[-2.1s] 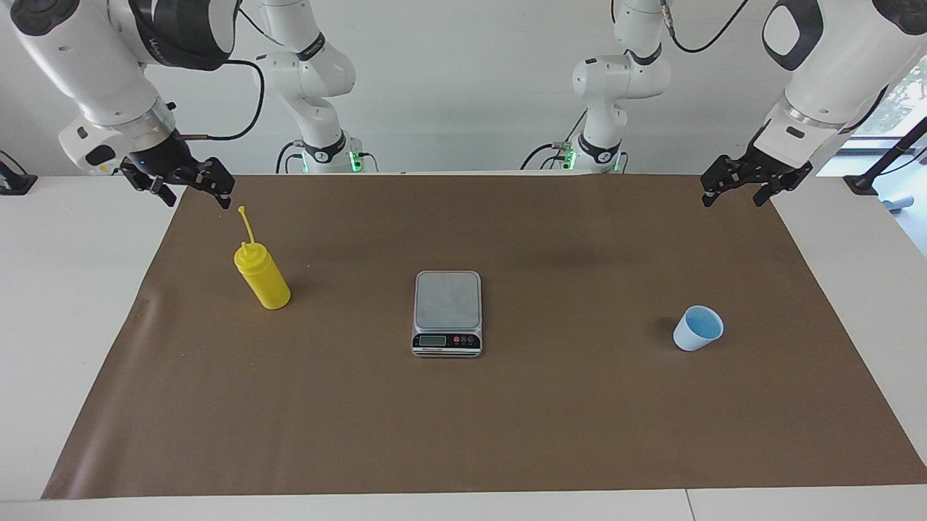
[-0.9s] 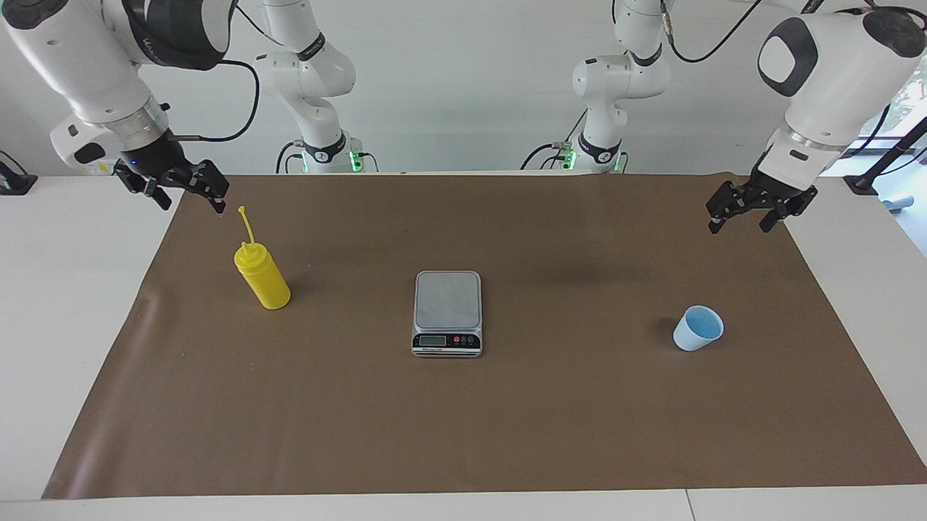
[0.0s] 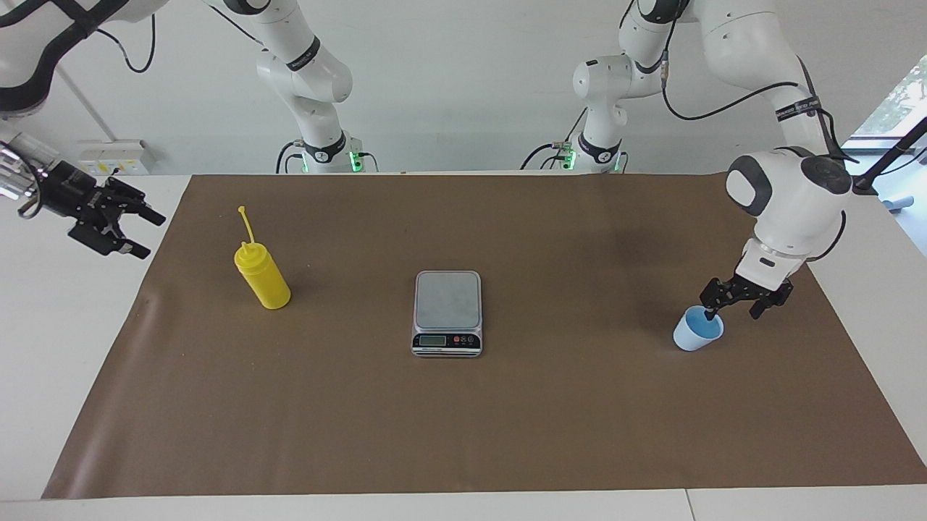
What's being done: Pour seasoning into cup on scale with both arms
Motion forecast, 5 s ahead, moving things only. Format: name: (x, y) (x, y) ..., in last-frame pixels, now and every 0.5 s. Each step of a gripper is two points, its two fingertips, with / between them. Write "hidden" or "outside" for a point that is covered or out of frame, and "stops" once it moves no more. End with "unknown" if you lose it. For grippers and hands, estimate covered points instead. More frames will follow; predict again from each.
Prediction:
light blue cup: (698, 329) (698, 329) (696, 330) (604, 307) (509, 289) (471, 289) (455, 297) stops
robot's left gripper: (711, 315)/(754, 314) (705, 329)/(731, 328) (709, 331)/(711, 330) (622, 308)/(624, 308) (518, 283)/(520, 282) (472, 288)/(474, 288) (470, 294)/(473, 293) (460, 297)/(473, 295) (458, 278)/(498, 269) (547, 271)/(590, 263) (641, 263)/(686, 258)
robot's right gripper: (162, 222)/(148, 253) (167, 252)/(141, 289) (179, 264)/(158, 300) (218, 265)/(199, 297) (254, 272)/(234, 304) (265, 269)/(246, 301) (267, 262)/(249, 294) (273, 258)/(256, 289) (279, 263)/(262, 294) (282, 270)/(270, 292) (282, 271)/(270, 292)

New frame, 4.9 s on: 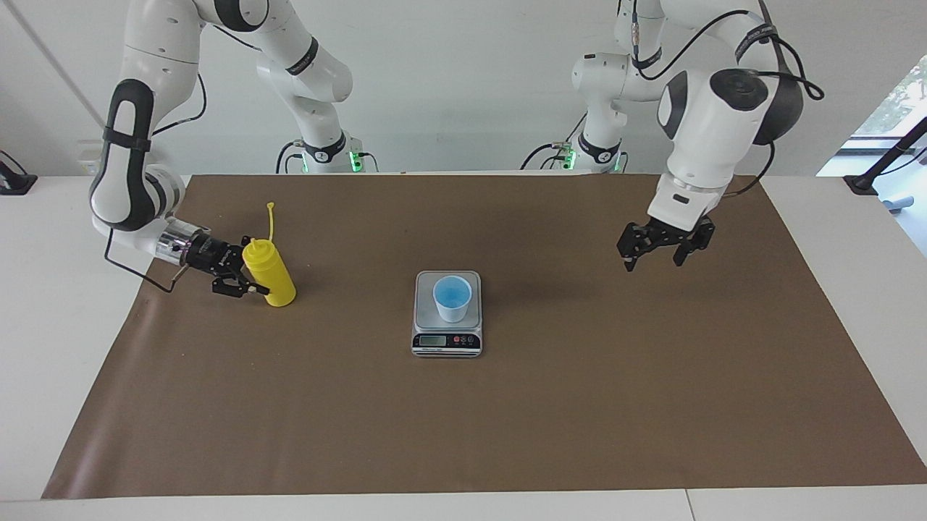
yellow squeeze bottle: (269, 271) (281, 280) (304, 290) (348, 299) (368, 310) (382, 314) (380, 304) stops
robot's left gripper: (631, 266)/(677, 261) (686, 236)/(733, 232) (711, 212)/(759, 209) stops
robot's right gripper: (281, 271)/(270, 292) (290, 282)/(279, 302) (314, 290)/(302, 312) (351, 298)/(340, 320) (362, 308)/(353, 331) (373, 309)/(370, 331) (370, 299)/(371, 322) (374, 294)/(376, 316) (374, 294)/(378, 317) (364, 295)/(369, 318) (365, 297)/(370, 321)

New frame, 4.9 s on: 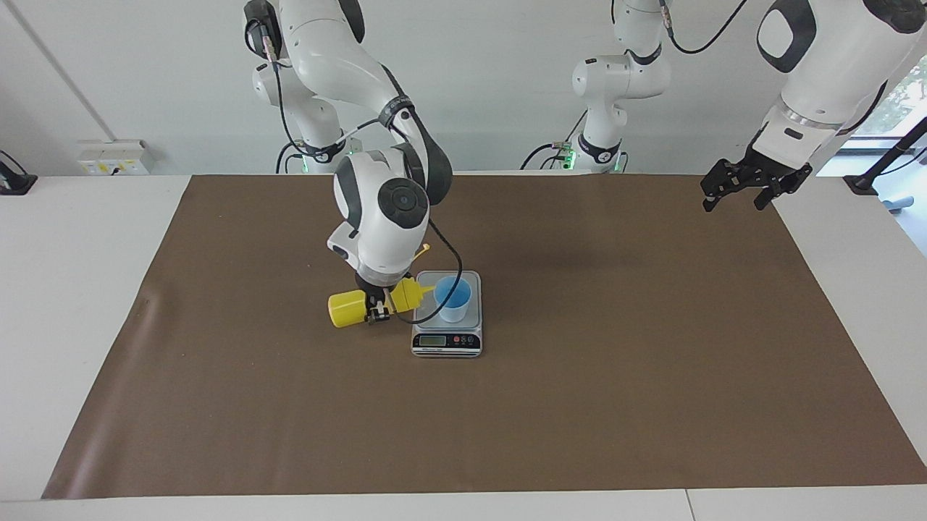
yellow squeeze bottle: (377, 301) (384, 305) (382, 299) (274, 264) (213, 255) (218, 274) (243, 278) (261, 281) stops
robot's right gripper: (364, 295)/(369, 319) (370, 296)/(375, 321) (369, 291)/(372, 316) (270, 254)/(268, 281) (218, 251)/(204, 275) (236, 276)/(217, 297) (263, 278)/(247, 297) (278, 281)/(263, 300) (281, 285)/(266, 303) (282, 276)/(258, 306) (253, 263)/(231, 293)

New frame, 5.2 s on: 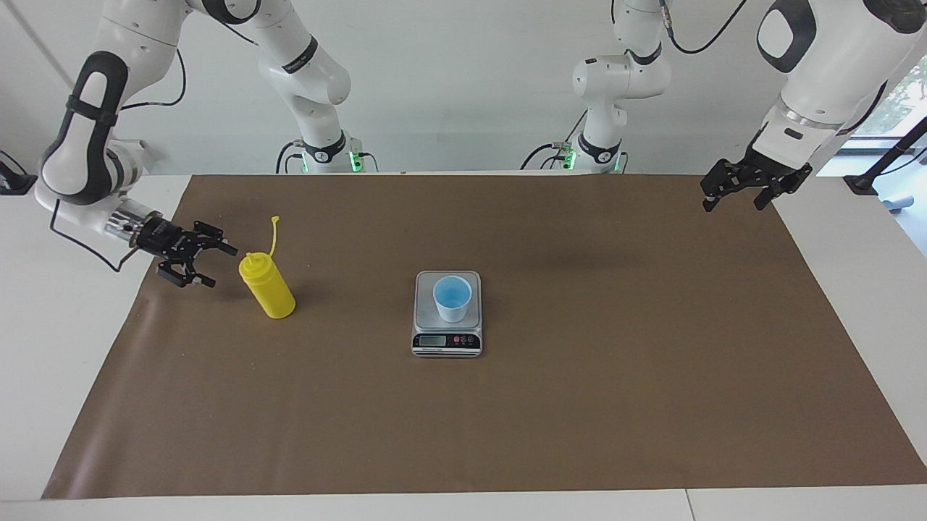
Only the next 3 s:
robot's right gripper: (236, 255)/(216, 284) (158, 224)/(146, 251) (152, 195)/(165, 219) (148, 193)/(182, 207) (166, 185)/(213, 194) (171, 186)/(221, 195) (171, 188)/(221, 197)

